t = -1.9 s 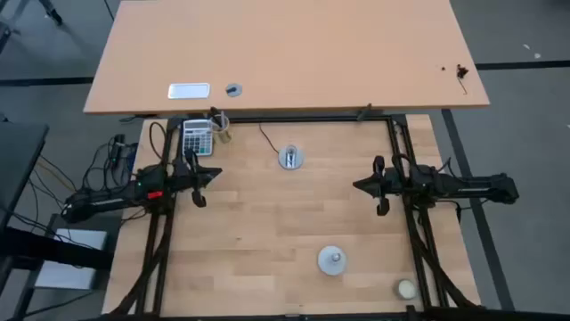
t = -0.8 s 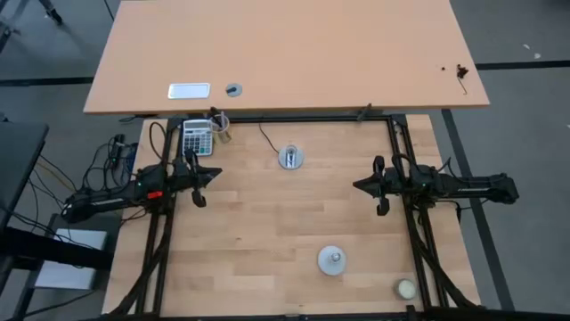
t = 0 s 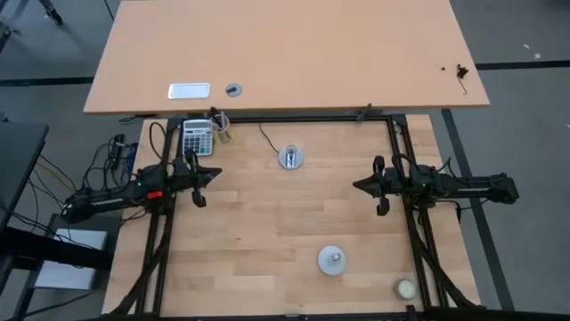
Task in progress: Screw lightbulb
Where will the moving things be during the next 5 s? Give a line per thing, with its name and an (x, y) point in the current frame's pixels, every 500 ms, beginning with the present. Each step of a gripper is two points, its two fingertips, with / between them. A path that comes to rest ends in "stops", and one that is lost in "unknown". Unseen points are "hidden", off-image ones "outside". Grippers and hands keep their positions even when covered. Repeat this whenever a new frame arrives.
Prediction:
white light bulb: (332, 259) (332, 259) (332, 259) (332, 259) (332, 259) (332, 259) (332, 259) (332, 259) (328, 249) (319, 229) (315, 219)
robot's right gripper: (353, 185)/(353, 184) (353, 185)/(353, 184) (358, 177)/(358, 176) (357, 178)/(357, 177) (349, 195)/(348, 187) (348, 229)/(343, 216) (341, 260)/(338, 243) (341, 269)/(340, 250) (325, 254)/(325, 238) (305, 218)/(306, 207) (298, 209)/(298, 197)

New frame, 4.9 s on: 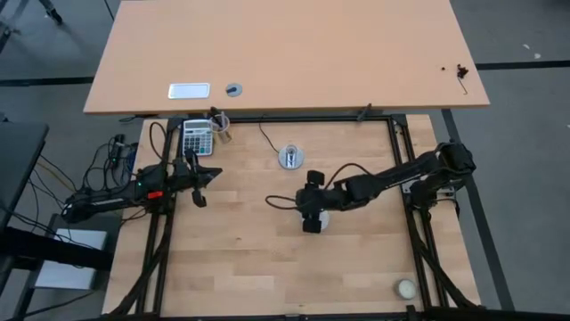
white light bulb: (315, 219) (316, 219) (316, 218) (313, 216) (311, 211) (309, 208) (316, 204) (324, 204) (325, 207) (322, 209) (321, 211)
robot's left gripper: (222, 170)/(222, 171) (222, 170)/(222, 171) (222, 170)/(222, 171) (219, 167)/(219, 167) (218, 166)/(218, 166) (219, 167)/(219, 167) (220, 168)/(220, 168) (221, 169)/(221, 170) (223, 172)/(223, 172) (226, 179)/(226, 179) (235, 184)/(235, 188)
robot's right gripper: (296, 209)/(297, 197) (327, 213)/(328, 198) (327, 225)/(330, 212) (313, 216)/(317, 204) (311, 211)/(314, 201) (307, 203)/(310, 195) (305, 202)/(308, 193) (316, 206)/(319, 197) (308, 211)/(309, 202) (294, 208)/(296, 194) (305, 196)/(306, 188)

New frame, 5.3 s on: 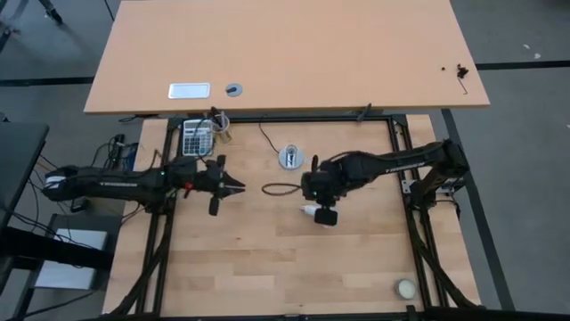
white light bulb: (320, 212) (316, 215) (312, 218) (308, 221) (309, 218) (309, 214) (310, 210) (305, 188) (301, 165) (297, 142) (300, 142)
robot's left gripper: (247, 186)/(246, 190) (277, 201)/(276, 206) (300, 205)/(297, 214) (304, 212)/(298, 223) (300, 216)/(295, 227) (299, 220)/(296, 227) (304, 201)/(302, 209) (297, 162)/(296, 171) (297, 151)/(295, 161) (297, 146)/(295, 156) (301, 145)/(299, 155)
robot's right gripper: (320, 202)/(320, 202) (337, 226)/(337, 225) (333, 225)/(333, 225) (327, 222)/(327, 222) (322, 220)/(322, 219) (322, 219)/(322, 219) (331, 196)/(331, 194) (337, 167)/(339, 161) (307, 168)/(311, 156) (302, 161)/(309, 142) (296, 161)/(301, 140)

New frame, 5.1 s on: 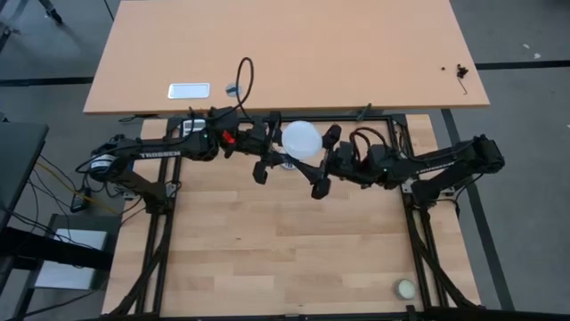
white light bulb: (301, 142) (302, 146) (302, 146) (298, 142) (297, 142) (297, 142) (299, 140) (306, 133) (309, 129) (306, 133) (313, 136)
robot's left gripper: (302, 147)/(300, 157) (302, 150)/(299, 160) (302, 149)/(299, 159) (299, 147)/(295, 157) (299, 149)/(295, 159) (299, 149)/(296, 159) (299, 149)/(296, 159) (299, 149)/(296, 161) (295, 141)/(294, 151) (285, 141)/(285, 141) (278, 139)/(278, 139)
robot's right gripper: (291, 160)/(297, 139) (285, 156)/(290, 137) (285, 155)/(291, 137) (287, 157)/(295, 135) (287, 157)/(293, 140) (288, 155)/(294, 136) (288, 152)/(293, 136) (291, 146)/(296, 131) (304, 138)/(309, 125) (301, 146)/(305, 136) (306, 149)/(311, 141)

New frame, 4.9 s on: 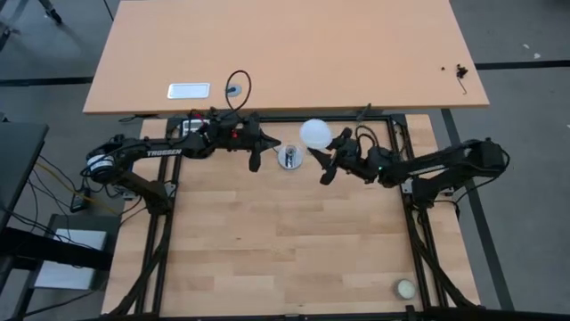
white light bulb: (315, 136) (305, 138) (308, 136) (306, 143) (306, 144) (306, 148) (305, 155) (302, 162) (291, 152) (286, 146) (284, 146)
round lamp socket with cord: (290, 157) (290, 157) (291, 159) (292, 159) (292, 159) (295, 167) (293, 170) (288, 166) stops
robot's left gripper: (280, 141)/(280, 141) (280, 141)/(280, 141) (288, 146)/(288, 146) (289, 168)/(289, 168) (286, 162)/(286, 162) (289, 176)/(289, 176) (289, 192)/(289, 192) (286, 183)/(286, 183) (280, 174)/(280, 174) (275, 167)/(275, 167) (275, 149)/(275, 149)
robot's right gripper: (309, 147)/(313, 139) (300, 148)/(305, 140) (302, 147)/(307, 139) (300, 153)/(305, 145) (300, 155)/(305, 146) (300, 157)/(305, 149) (302, 172)/(307, 162) (299, 172)/(303, 163) (287, 161)/(291, 153) (282, 153)/(287, 146) (280, 154)/(286, 147)

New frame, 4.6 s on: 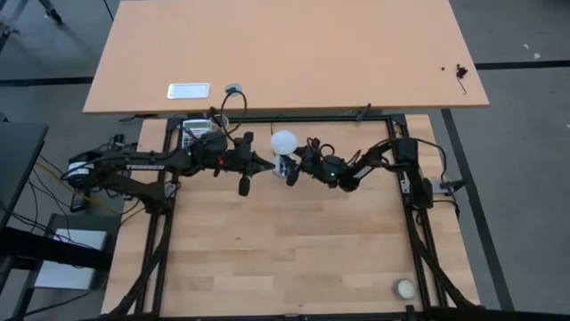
robot's left gripper: (275, 165)/(275, 165) (275, 147)/(275, 147) (285, 144)/(285, 144) stops
robot's right gripper: (281, 153)/(286, 146) (280, 154)/(286, 147) (280, 155)/(286, 148) (280, 156)/(286, 148) (279, 160)/(286, 150) (283, 160)/(290, 150) (300, 151)/(305, 144) (299, 138)/(300, 137) (296, 145)/(297, 145) (299, 140)/(299, 140) (296, 140)/(296, 140)

